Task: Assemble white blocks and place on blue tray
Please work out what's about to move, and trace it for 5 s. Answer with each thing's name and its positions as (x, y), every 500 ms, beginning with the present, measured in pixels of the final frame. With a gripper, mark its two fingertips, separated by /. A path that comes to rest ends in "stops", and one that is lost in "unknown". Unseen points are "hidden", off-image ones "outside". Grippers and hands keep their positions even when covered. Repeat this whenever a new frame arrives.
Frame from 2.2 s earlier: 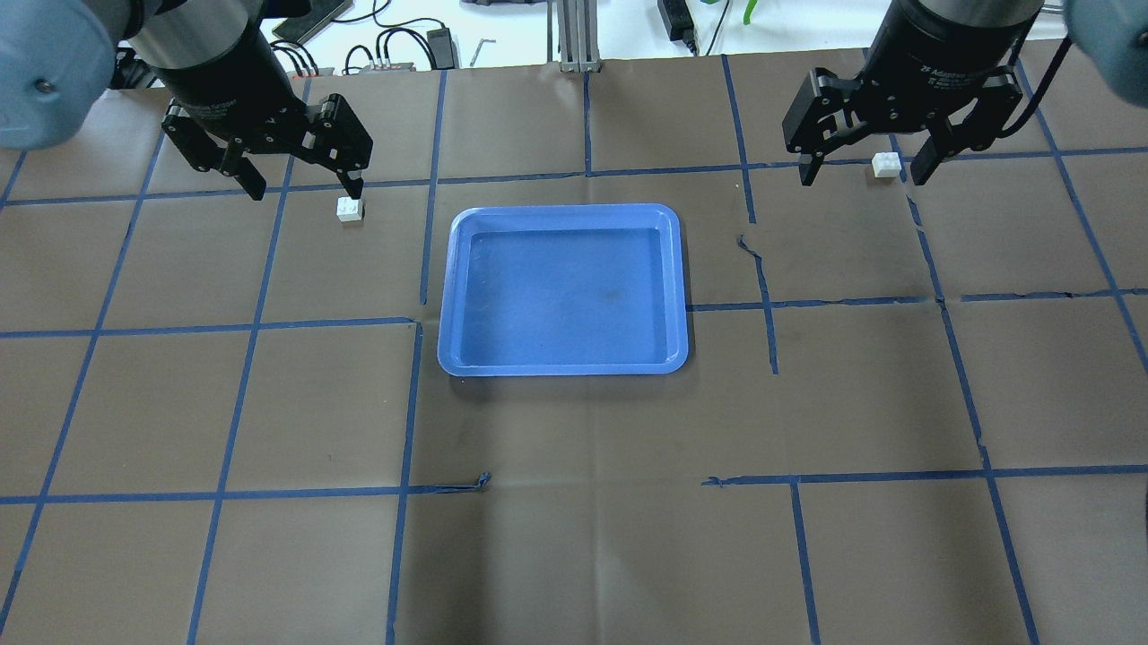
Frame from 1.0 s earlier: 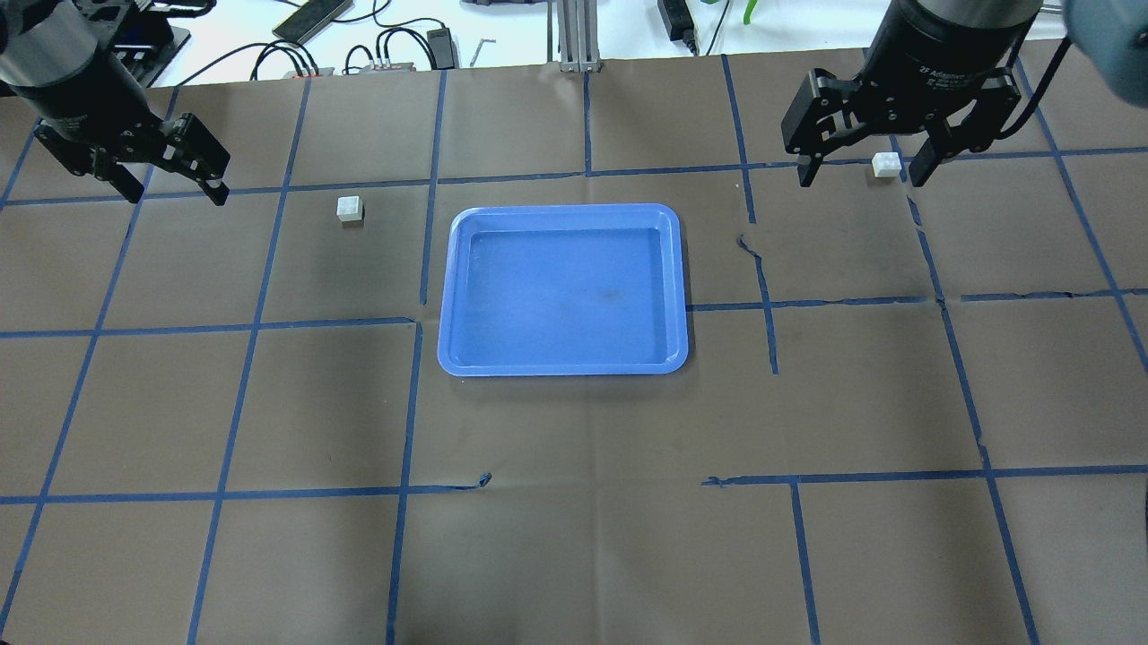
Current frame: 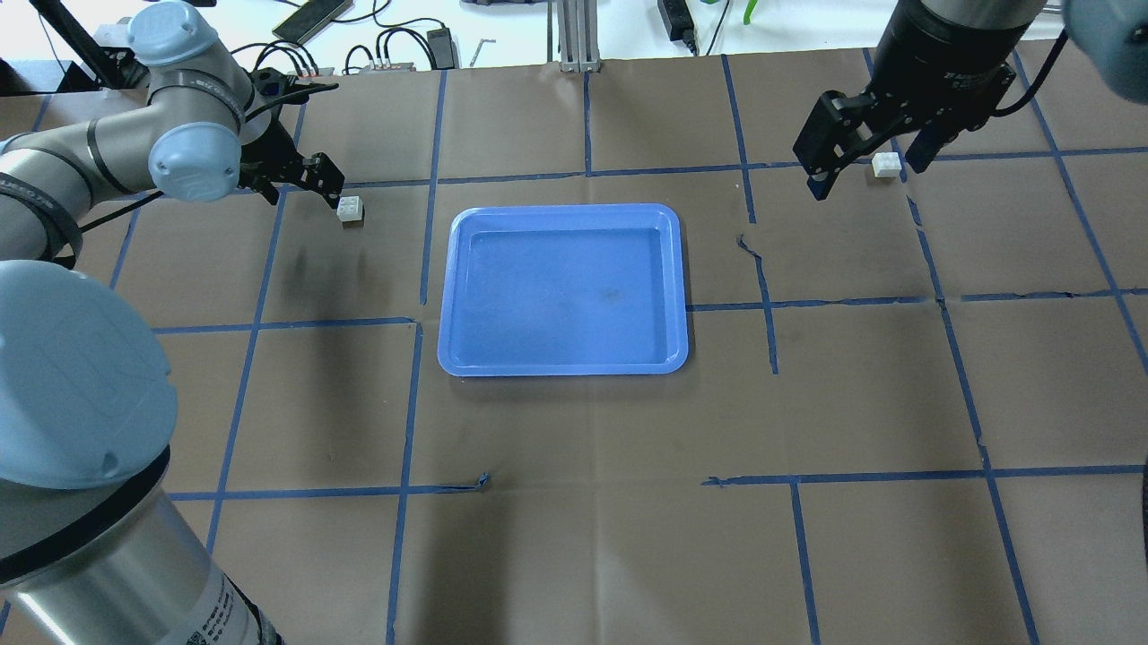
white block: (350, 210) (350, 210) (348, 209) (367, 214) (443, 233) (518, 252) (533, 274) (544, 297) (548, 308) stops
white block: (886, 165) (886, 165) (886, 165) (886, 165) (886, 165) (886, 165) (886, 165) (886, 165) (889, 156) (895, 141) (862, 144)
robot's left gripper: (278, 198)/(333, 201) (309, 196)/(362, 201) (326, 209)/(365, 213) (341, 206)/(361, 208) (408, 200)/(429, 206) (507, 243)/(521, 258) (539, 282)/(545, 302) (544, 292)/(547, 312) (542, 297)/(546, 325) (530, 261)/(537, 309) (465, 230)/(476, 281)
robot's right gripper: (818, 192)/(907, 168) (874, 191)/(917, 130) (946, 166)/(934, 96) (968, 139)/(940, 78) (935, 167)/(914, 113) (909, 175)/(892, 126) (899, 178)/(883, 131) (895, 182)/(880, 138) (886, 171)/(880, 153) (896, 154)/(890, 136) (880, 138)/(873, 118)

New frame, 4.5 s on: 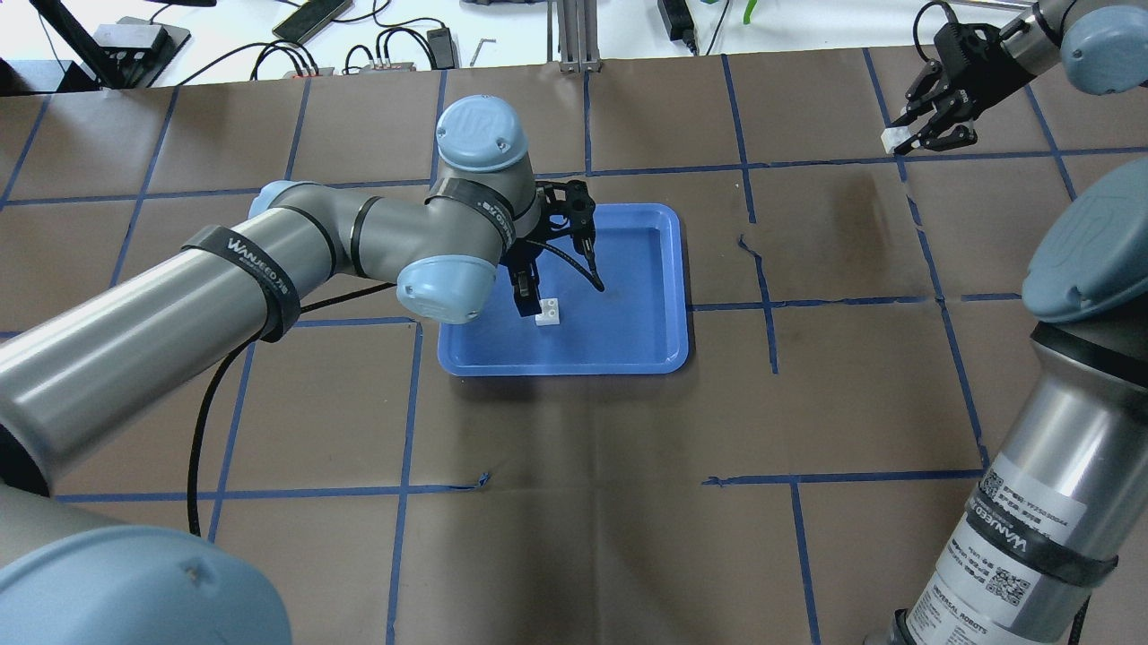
white block: (895, 140) (859, 144) (801, 160) (696, 203) (641, 241) (588, 279) (582, 293) (575, 301) (570, 303) (569, 306) (566, 311)
robot's left gripper: (525, 257)/(533, 305) (457, 229)/(469, 281) (389, 224)/(412, 283) (348, 226)/(418, 261) (312, 214)/(400, 209) (286, 193)/(377, 185) (252, 199)/(339, 186) (248, 219)/(337, 202) stops
robot's right gripper: (897, 152)/(890, 133) (875, 140)/(867, 120) (796, 179)/(789, 159) (697, 216)/(691, 194) (602, 254)/(601, 232) (583, 298)/(583, 276) (581, 307)/(581, 285) (571, 313)/(571, 291) (569, 315)/(570, 293) stops

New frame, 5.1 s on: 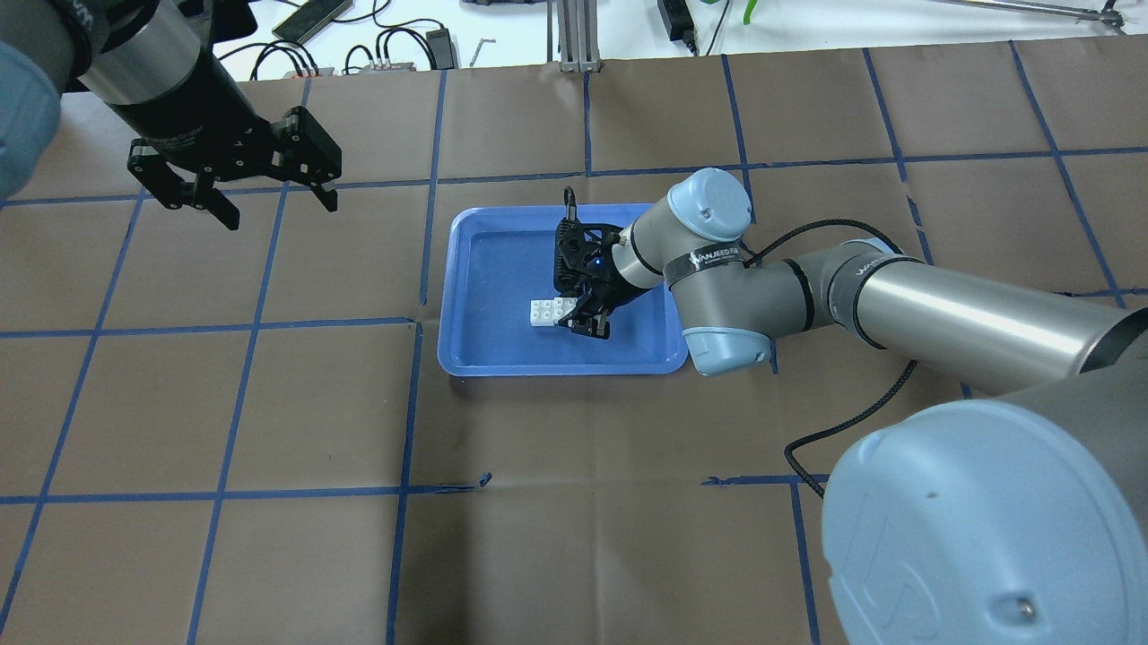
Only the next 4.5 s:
robot's right gripper: (564, 322)/(564, 300) (563, 323)/(564, 301) (563, 323)/(564, 301) (563, 323)/(564, 300) (563, 324)/(564, 300) (563, 324)/(564, 299) (562, 318)/(567, 270) (584, 280)/(598, 225) (668, 208)/(706, 162) (729, 195)/(798, 168)

